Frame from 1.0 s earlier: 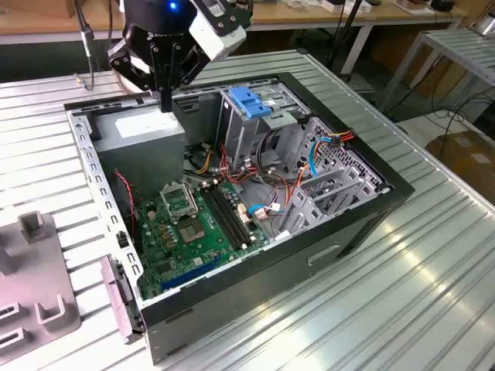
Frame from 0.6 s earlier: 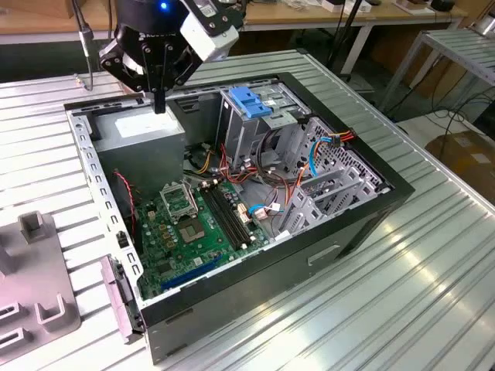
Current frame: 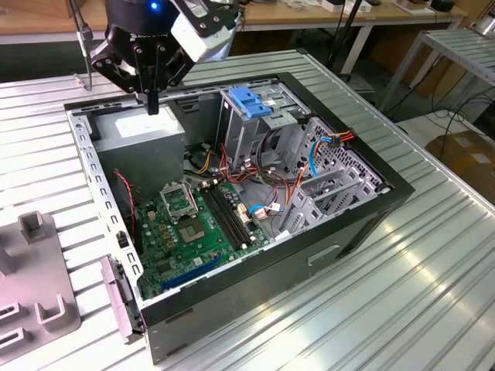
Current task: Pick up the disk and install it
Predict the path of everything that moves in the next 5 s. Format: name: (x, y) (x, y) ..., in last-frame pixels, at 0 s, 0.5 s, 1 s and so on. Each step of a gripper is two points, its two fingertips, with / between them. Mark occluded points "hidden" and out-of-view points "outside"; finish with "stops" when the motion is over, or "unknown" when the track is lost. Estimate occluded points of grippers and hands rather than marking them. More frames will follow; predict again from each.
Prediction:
gripper: (152, 113)/(152, 113) (139, 116)/(139, 116) (127, 118)/(127, 118) (108, 122)/(108, 122) (89, 126)/(89, 126) (78, 124)/(77, 124) (62, 114)/(62, 114) (45, 101)/(44, 101) (13, 105)/(13, 105) outside outside

